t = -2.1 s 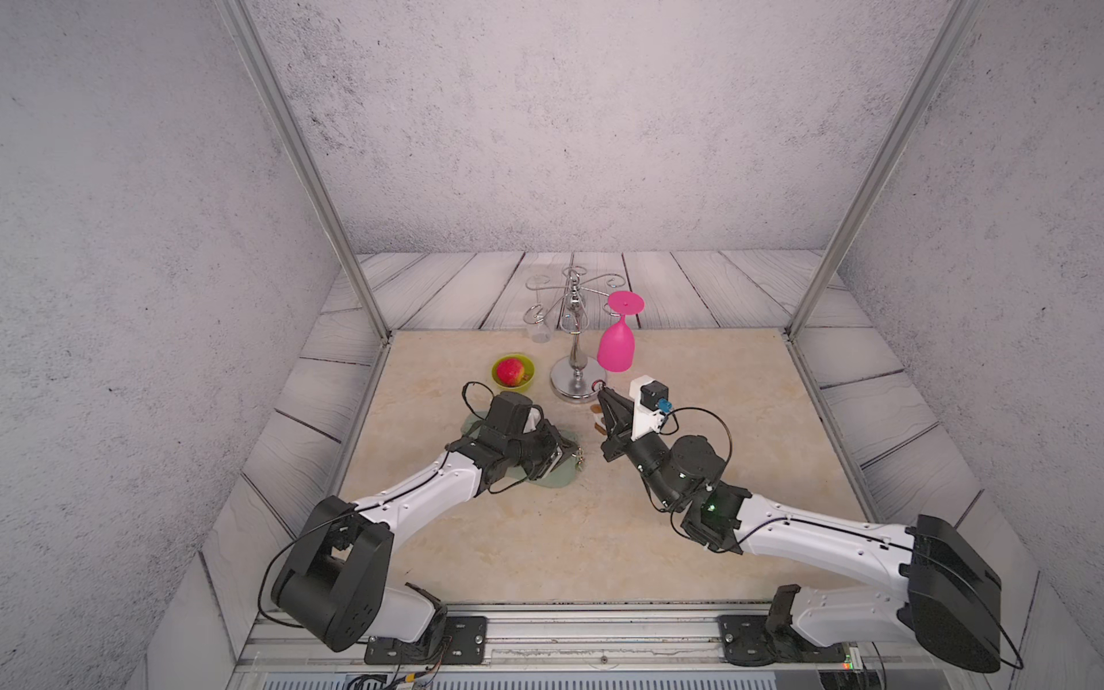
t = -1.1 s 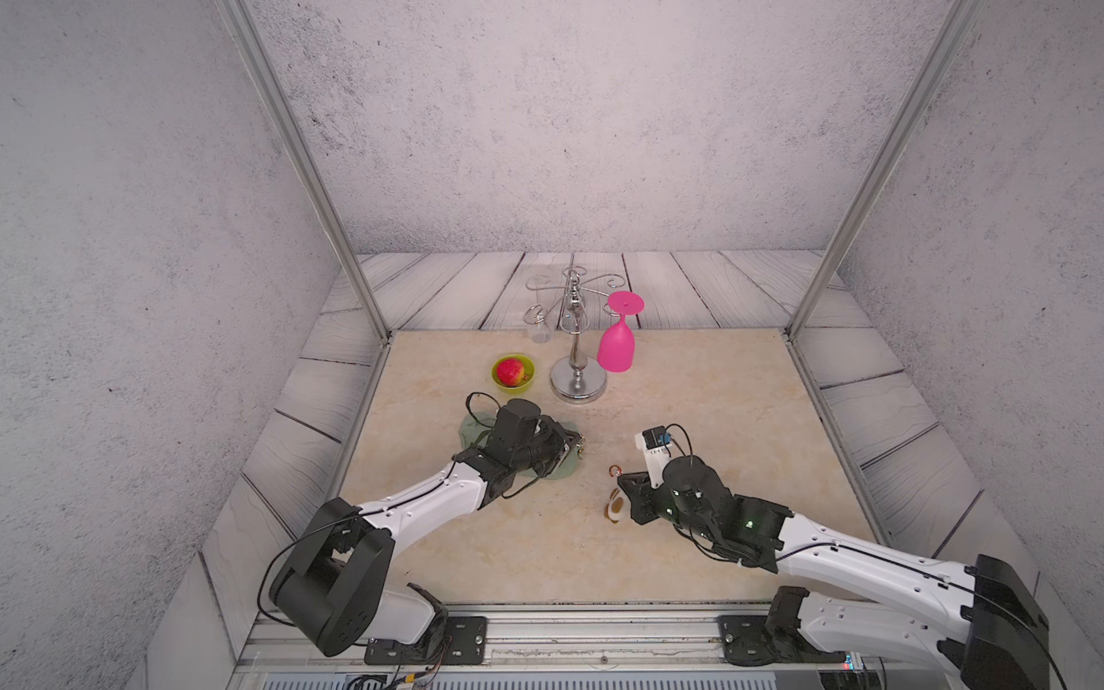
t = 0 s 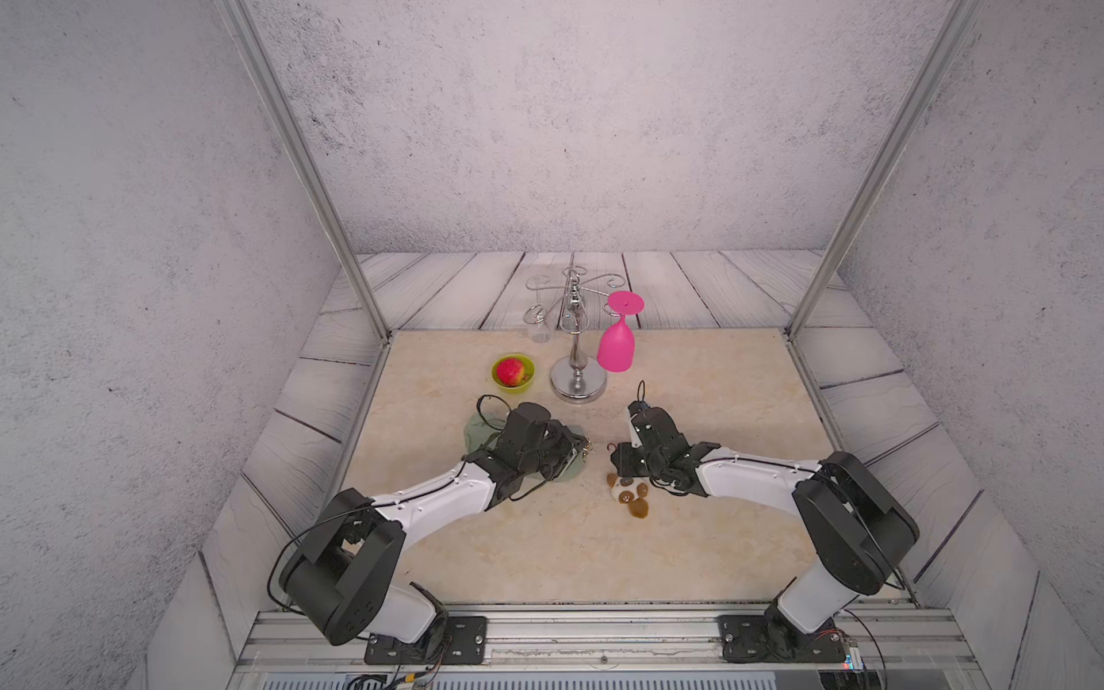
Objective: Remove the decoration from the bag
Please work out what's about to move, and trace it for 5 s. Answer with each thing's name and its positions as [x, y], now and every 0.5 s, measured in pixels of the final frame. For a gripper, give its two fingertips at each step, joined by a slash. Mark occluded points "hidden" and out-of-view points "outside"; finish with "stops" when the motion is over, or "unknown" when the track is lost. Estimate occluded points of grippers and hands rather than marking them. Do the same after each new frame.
brown and white plush keychain: [630, 493] [626, 490] [622, 487] [619, 486] [617, 485] [615, 485] [625, 482] [638, 479] [648, 476] stops
green bag: [526, 445] [527, 445] [528, 445] [534, 447] [541, 449] stops
robot's left gripper: [585, 444]/[586, 441] [586, 442]/[588, 440] [579, 443]/[602, 414] [571, 412]/[605, 395] [583, 430]/[612, 423] [604, 430]/[625, 424] [597, 416]/[624, 410] [618, 416]/[642, 411] [636, 438]/[657, 434] [642, 447]/[657, 444] [650, 449]/[656, 447]
robot's right gripper: [612, 457]/[619, 457] [604, 456]/[625, 456] [607, 456]/[631, 455] [616, 462]/[642, 460] [617, 467]/[641, 462] [613, 463]/[636, 458] [624, 460]/[648, 455] [635, 464]/[660, 459] stops

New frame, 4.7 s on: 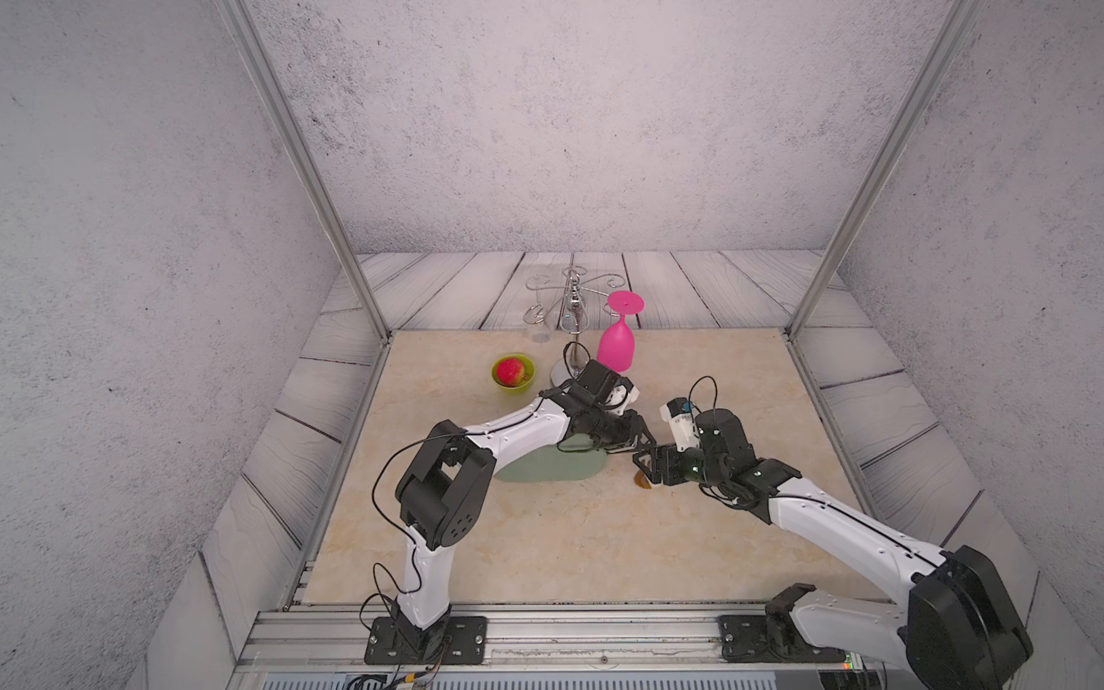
brown and white plush keychain: [647, 474] [647, 476] [649, 471] [664, 456] [674, 449] stops
robot's left gripper: [644, 449]/[657, 446] [653, 449]/[655, 449] [650, 449]/[651, 449] [642, 442]/[657, 442] [648, 404]/[684, 403] [587, 364]/[630, 371] [444, 395]/[497, 394] [396, 437]/[444, 427] [399, 440]/[445, 432] [416, 431]/[459, 426] [425, 420]/[466, 418]
robot's right gripper: [634, 458]/[658, 454] [633, 458]/[658, 454] [649, 445]/[676, 443] [669, 453]/[698, 455] [690, 449]/[722, 452] [708, 422]/[753, 432] [745, 408]/[798, 424] [758, 433]/[806, 450] [755, 422]/[801, 438] [734, 420]/[778, 429] [732, 421]/[776, 429]

